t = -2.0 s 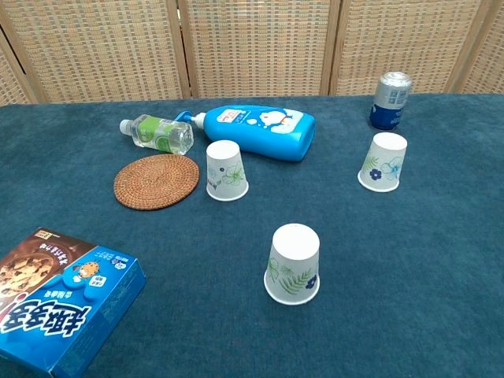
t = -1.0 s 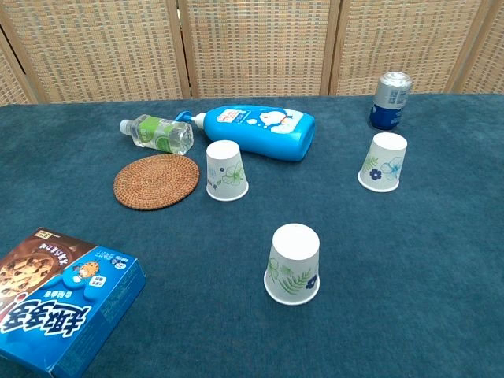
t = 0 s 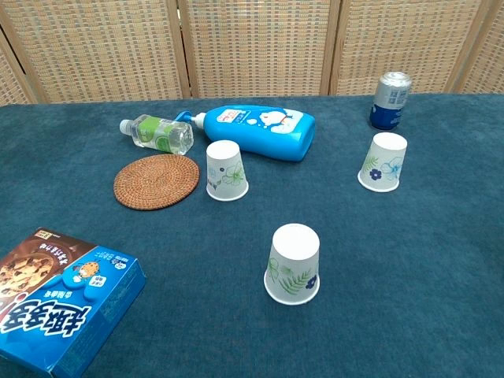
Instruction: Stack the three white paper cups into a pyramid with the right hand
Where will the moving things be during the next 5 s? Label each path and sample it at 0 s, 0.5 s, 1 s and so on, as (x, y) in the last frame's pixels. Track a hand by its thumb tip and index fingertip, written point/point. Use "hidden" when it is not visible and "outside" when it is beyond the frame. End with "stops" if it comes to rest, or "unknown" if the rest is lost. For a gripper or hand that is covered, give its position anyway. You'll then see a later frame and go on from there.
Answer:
white paper cup with green fern print: (293, 265) (293, 265) (293, 265) (293, 265) (293, 265) (293, 265) (300, 271) (308, 255) (299, 202) (289, 177) (285, 165)
right robot hand: outside (494, 221)/(431, 124) (426, 229)/(363, 137) (364, 248)/(306, 167) (335, 270)/(280, 195) (331, 280)/(282, 214) (325, 283)/(296, 234) (329, 265)/(304, 222) (317, 209)/(295, 166) (302, 182)/(286, 146) (296, 168)/(283, 136)

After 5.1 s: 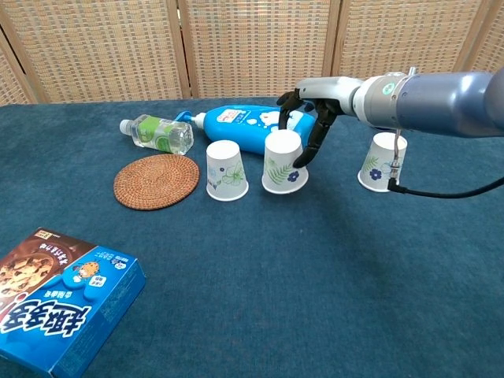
white paper cup with blue flower print: (383, 162) (383, 162) (383, 162) (383, 162) (383, 162) (383, 162) (383, 162) (382, 158) (372, 141) (349, 106) (297, 114)
right robot hand: (295, 165)/(282, 134) (288, 166)/(276, 135) (289, 166)/(272, 130) (312, 157)/(288, 109) (363, 144)/(339, 94) (396, 155)/(376, 110) (396, 167)/(381, 129) (387, 165)/(377, 132) (375, 148)/(366, 113) (353, 115)/(341, 78) (299, 123)/(286, 85)

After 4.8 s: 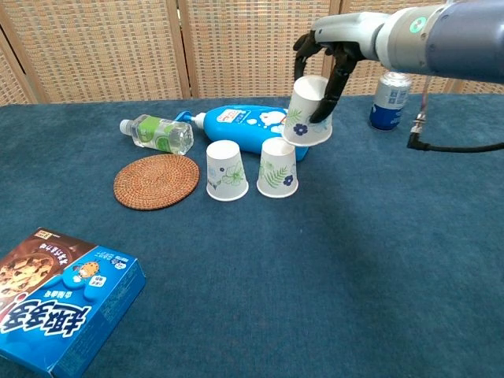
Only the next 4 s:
white paper cup with blue flower print: (309, 111) (278, 119) (263, 124) (254, 127) stops
right robot hand: (311, 120)/(298, 82) (280, 128)/(267, 90) (264, 132)/(251, 94) (254, 135)/(240, 98) (254, 138)/(242, 99) (268, 127)/(243, 76) (354, 114)/(324, 52) outside outside

